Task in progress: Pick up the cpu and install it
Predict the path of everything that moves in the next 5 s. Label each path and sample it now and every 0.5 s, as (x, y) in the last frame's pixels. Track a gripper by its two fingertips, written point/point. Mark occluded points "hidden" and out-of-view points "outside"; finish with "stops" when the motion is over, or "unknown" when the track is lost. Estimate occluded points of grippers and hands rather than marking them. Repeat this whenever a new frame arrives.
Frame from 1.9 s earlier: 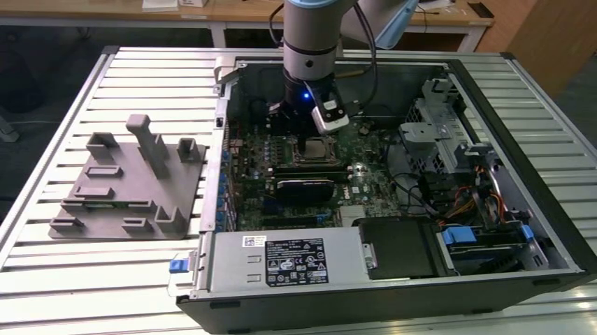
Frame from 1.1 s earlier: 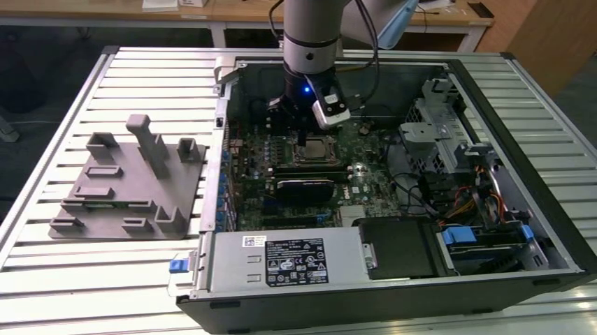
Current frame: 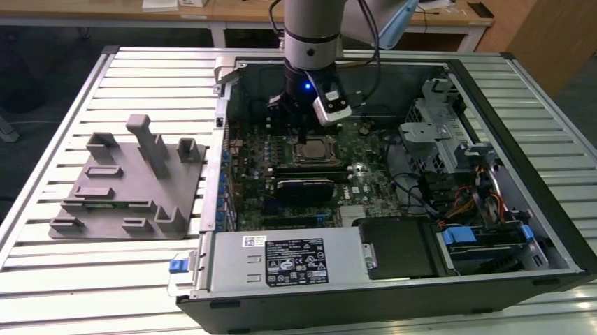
gripper: (302, 144)/(301, 144) (305, 144)/(304, 144) (308, 144)/(308, 144) (313, 144)/(313, 144) (314, 143)/(313, 143) (314, 139)/(314, 139) (314, 139)/(314, 139) (314, 139)/(313, 139) (312, 139)/(312, 139) (309, 139)/(308, 139) (305, 139)/(305, 139)

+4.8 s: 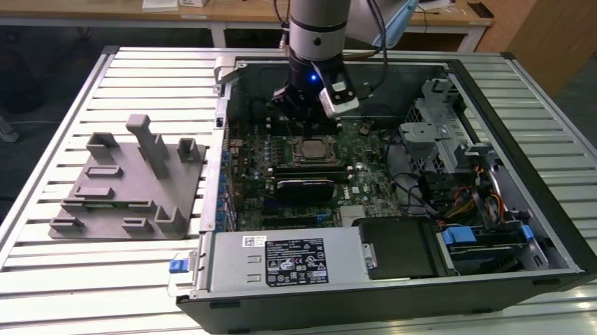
gripper: (307, 139)/(306, 139) (302, 139)/(302, 139) (298, 139)/(298, 139) (293, 139)/(293, 139) (288, 139)/(288, 139) (283, 139)/(283, 139) (278, 139)/(278, 139) (275, 139)/(274, 139) (273, 136)/(273, 136) (273, 129)/(273, 129) (273, 122)/(272, 122)

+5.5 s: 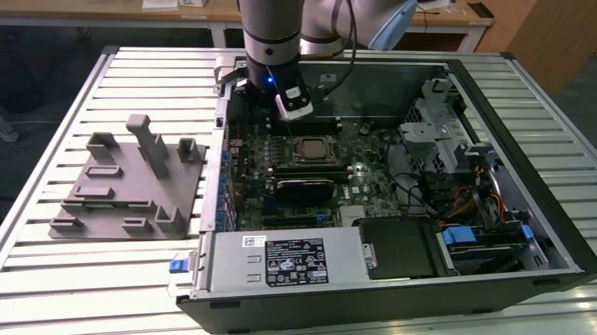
metal CPU socket locking lever: (287, 127) (292, 126) (297, 125) (301, 127) (306, 129) stops
gripper: (274, 121)/(274, 121) (284, 121)/(283, 121) (293, 121)/(293, 121) (300, 121)/(299, 121) (300, 121)/(300, 121) (302, 122)/(301, 122) (303, 123)/(302, 123) (304, 124)/(303, 124) (304, 125)/(304, 125) stops

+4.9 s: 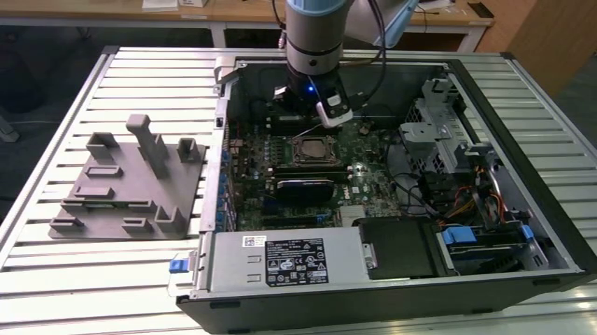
gripper: (307, 127)/(307, 127) (310, 128)/(310, 128) (312, 128)/(311, 128) (313, 129)/(313, 129) (313, 129)/(313, 129) (314, 130)/(314, 130) (314, 132)/(314, 132) stops

